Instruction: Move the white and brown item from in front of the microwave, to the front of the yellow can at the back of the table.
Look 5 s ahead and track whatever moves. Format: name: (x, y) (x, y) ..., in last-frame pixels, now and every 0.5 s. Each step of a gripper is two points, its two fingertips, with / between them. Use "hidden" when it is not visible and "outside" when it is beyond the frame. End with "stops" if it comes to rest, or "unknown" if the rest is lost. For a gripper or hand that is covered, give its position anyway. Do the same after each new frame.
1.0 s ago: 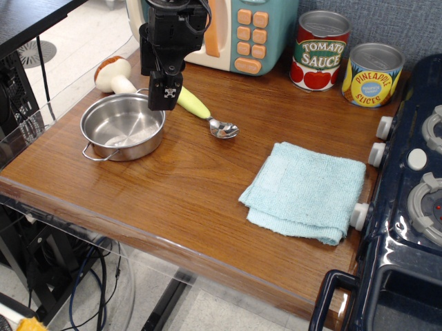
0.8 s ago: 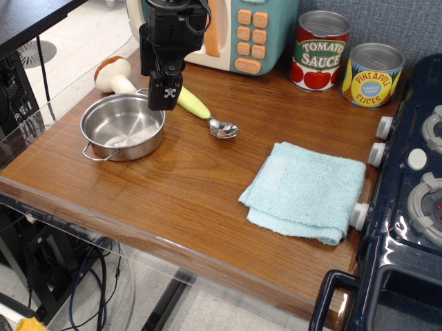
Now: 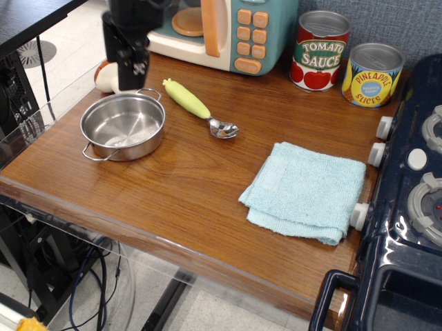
white and brown plush mushroom: (116, 78) (116, 78) (116, 78) (116, 78) (115, 79) (114, 73) (103, 44) (192, 40) (296, 50) (321, 84) (319, 114)
black robot gripper: (131, 89)/(113, 61) (114, 73)/(94, 49) (106, 72)/(87, 50) (106, 76)/(93, 61) (104, 78)/(97, 70) (102, 71)/(96, 63) (90, 41)/(84, 34) (176, 34)/(171, 27) (283, 41)/(279, 32) (311, 75)/(306, 66) (310, 104)/(305, 95)

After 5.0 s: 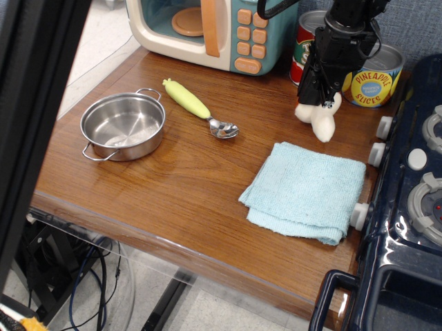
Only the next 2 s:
white and brown plush mushroom: (319, 114) (328, 118) stops
black robot gripper: (310, 104)/(305, 95) (317, 108)/(311, 90) (316, 110)/(308, 77) (319, 81)/(310, 45) (320, 74)/(311, 37)

